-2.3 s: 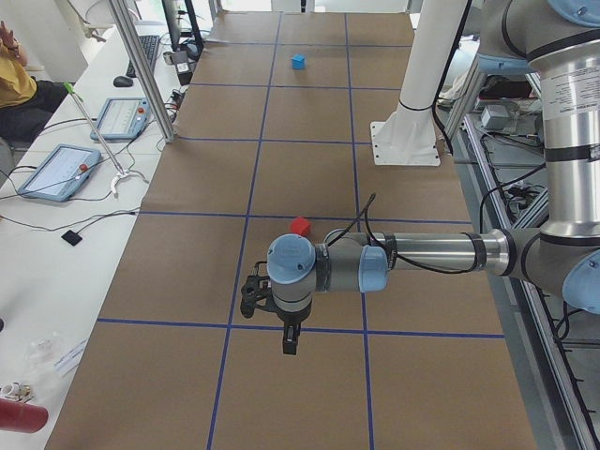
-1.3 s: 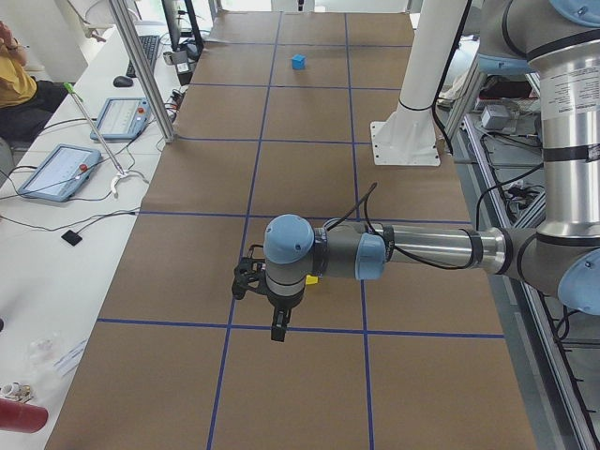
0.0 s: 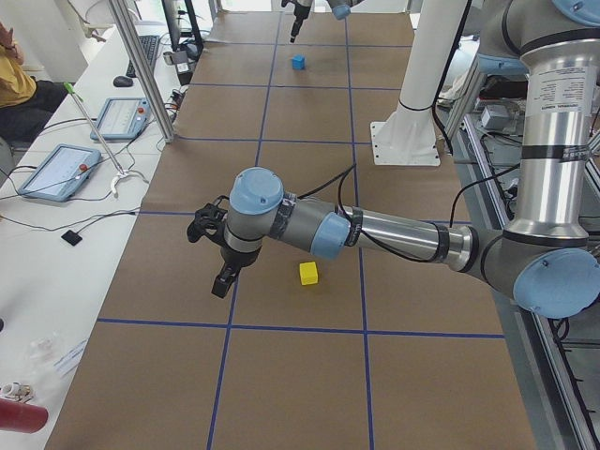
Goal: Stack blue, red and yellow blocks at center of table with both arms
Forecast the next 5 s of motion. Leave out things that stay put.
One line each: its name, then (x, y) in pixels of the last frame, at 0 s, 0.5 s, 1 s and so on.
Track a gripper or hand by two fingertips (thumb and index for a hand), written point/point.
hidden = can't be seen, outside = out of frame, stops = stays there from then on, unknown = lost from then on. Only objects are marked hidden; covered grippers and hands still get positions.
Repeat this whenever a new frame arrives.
blue block: (298, 62) (298, 62) (298, 62) (298, 62) (293, 67) (285, 80) (283, 109) (283, 124) (282, 132) stops
hand on the left: (5, 33)/(2, 23) (7, 34)/(4, 26) (11, 39)/(12, 34) (16, 45)/(23, 45) (19, 50)/(28, 52) (19, 54)/(27, 55) (21, 58)/(30, 60) (20, 53)/(30, 55) (16, 42)/(26, 44) (13, 40)/(22, 42) (12, 44)/(19, 46)
hand on the right: (11, 38)/(12, 29) (13, 43)/(11, 35) (16, 46)/(17, 43) (21, 49)/(26, 51) (25, 51)/(32, 56) (27, 52)/(35, 57) (29, 54)/(37, 60) (28, 51)/(36, 56) (24, 45)/(31, 48) (24, 46)/(32, 49) (26, 49)/(34, 54)
robot's left gripper: (222, 293)/(241, 263) (222, 292)/(241, 262) (222, 291)/(241, 262) (223, 293)/(242, 264) (224, 294)/(243, 265) (224, 296)/(243, 266) (225, 297)/(243, 267) (228, 301)/(246, 271) (231, 304)/(248, 274) (231, 305)/(248, 274) (223, 292)/(243, 263)
robot's right gripper: (292, 44)/(296, 37) (292, 59)/(299, 51) (295, 63)/(301, 54) (297, 68)/(303, 59) (295, 68)/(298, 63) (285, 87)/(285, 82) (282, 118)/(281, 111) (284, 137)/(283, 129) (283, 142)/(282, 134) (283, 142)/(284, 129) (258, 117)/(261, 105)

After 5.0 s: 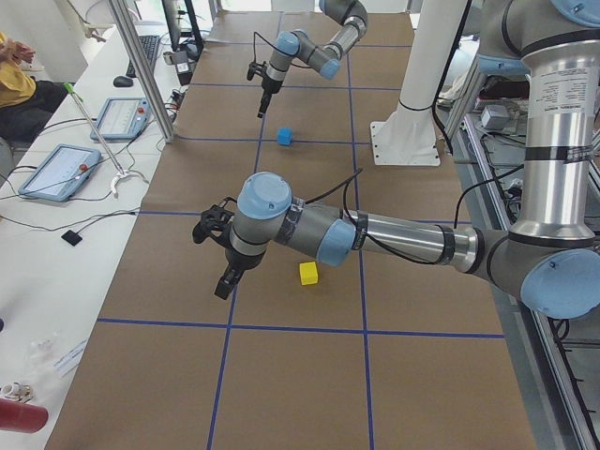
red block: hidden hidden (300, 228) (300, 228) (300, 228) (301, 227) (300, 223) (292, 183) (284, 142) (280, 120) (281, 123)
hand on the left: (11, 43)/(19, 45) (16, 50)/(25, 53) (19, 53)/(28, 57) outside outside outside (22, 58)/(32, 60) (29, 71)/(37, 74) (36, 84)/(43, 88) stops
hand on the right: (25, 49)/(34, 53) (30, 56)/(38, 62) (33, 62)/(41, 68) (34, 64)/(39, 72) (33, 63)/(38, 70) (30, 57)/(37, 63) (28, 52)/(37, 57) (29, 54)/(38, 60) (30, 56)/(39, 62) (27, 53)/(33, 57) (19, 43)/(19, 42)
robot's left gripper: (225, 295)/(244, 265) (224, 249)/(245, 225) (259, 230)/(278, 211) (280, 227)/(297, 210) (291, 230)/(307, 213) (293, 234)/(308, 218) (296, 230)/(305, 220) (288, 192)/(295, 183) (279, 139)/(283, 130) (280, 122)/(283, 114) (282, 128)/(285, 120)
robot's right gripper: (261, 121)/(264, 108) (241, 72)/(244, 62) (259, 32)/(258, 22) (280, 10)/(277, 2) (286, 8)/outside (287, 8)/outside (288, 8)/(285, 0) (294, 9)/(292, 1) stops

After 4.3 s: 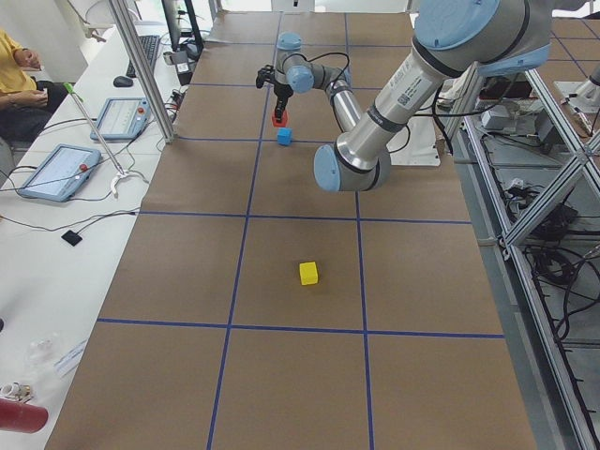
hand on the left: (39, 92)/(47, 97) (38, 89)/(45, 94) (37, 86)/(44, 91) (35, 83)/(42, 88) (31, 78)/(40, 83) (28, 73)/(37, 79) (8, 40)/(9, 36) (5, 35)/(4, 29) (5, 36)/(4, 29) (5, 38)/(6, 32) (9, 44)/(12, 42)
hand on the right: (31, 57)/(39, 64) (22, 47)/(25, 49) (13, 38)/(11, 34) (11, 36)/(7, 30) (20, 51)/(23, 52) (30, 67)/(39, 74) (13, 44)/(12, 38) (10, 40)/(6, 31) (10, 40)/(6, 32) (10, 41)/(7, 33) (14, 45)/(15, 40)
robot's left gripper: (279, 124)/(282, 116) (281, 126)/(285, 118) (282, 129)/(286, 122) (282, 131)/(285, 124) (281, 132)/(286, 121) (278, 129)/(285, 115) (274, 147)/(284, 132) (279, 210)/(289, 192) (297, 263)/(297, 238) (305, 279)/(303, 254) (311, 281)/(308, 257)

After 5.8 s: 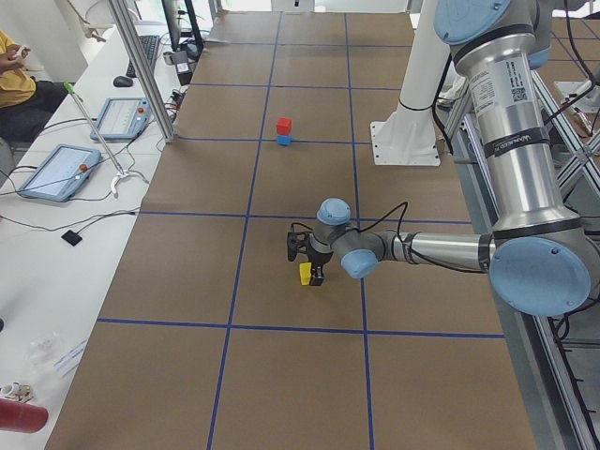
yellow block: (308, 273) (295, 228) (282, 183) (274, 148) (277, 136) (280, 124) (282, 116) stops
hand on the left: (14, 53)/(22, 57) (19, 60)/(28, 64) (25, 66)/(34, 71) (28, 70)/(37, 76) outside outside outside outside outside outside outside
hand on the right: (20, 51)/(28, 51) (25, 57)/(34, 60) (31, 64)/(39, 69) (36, 70)/(44, 77) (39, 73)/(45, 82) (43, 77)/(47, 87) stops
robot's left gripper: (311, 285)/(310, 264) (308, 271)/(309, 258) (286, 208)/(289, 197) (271, 143)/(275, 134) (276, 118)/(280, 110) (281, 122)/(284, 115) (282, 122)/(286, 115) (283, 122)/(287, 115) (283, 122)/(287, 114) (283, 120)/(290, 107) (280, 122)/(291, 109)

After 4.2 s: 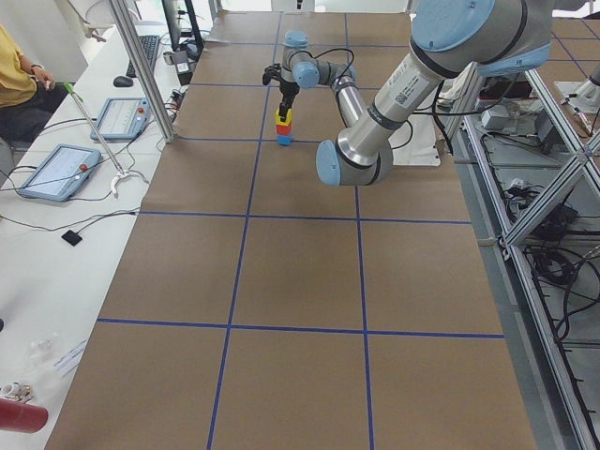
hand on the left: outside outside outside outside outside outside (11, 43)/(21, 38) (23, 61)/(33, 59) (44, 92)/(54, 94) (51, 103)/(60, 106) (51, 103)/(60, 106)
hand on the right: (44, 79)/(48, 89) (44, 79)/(48, 89) (44, 79)/(48, 90) (44, 80)/(48, 90) (44, 80)/(48, 91) (44, 79)/(48, 89) (43, 75)/(48, 84) (39, 69)/(45, 76) (33, 61)/(41, 67) (15, 38)/(15, 35) (7, 26)/(1, 18)
robot's left gripper: (283, 122)/(288, 113) (285, 117)/(293, 104) (272, 132)/(284, 119) (238, 194)/(258, 177) (245, 277)/(262, 251) (266, 342)/(276, 307) (276, 339)/(279, 302) (276, 342)/(279, 305) (276, 341)/(279, 304) (276, 342)/(279, 305) (281, 345)/(283, 308)

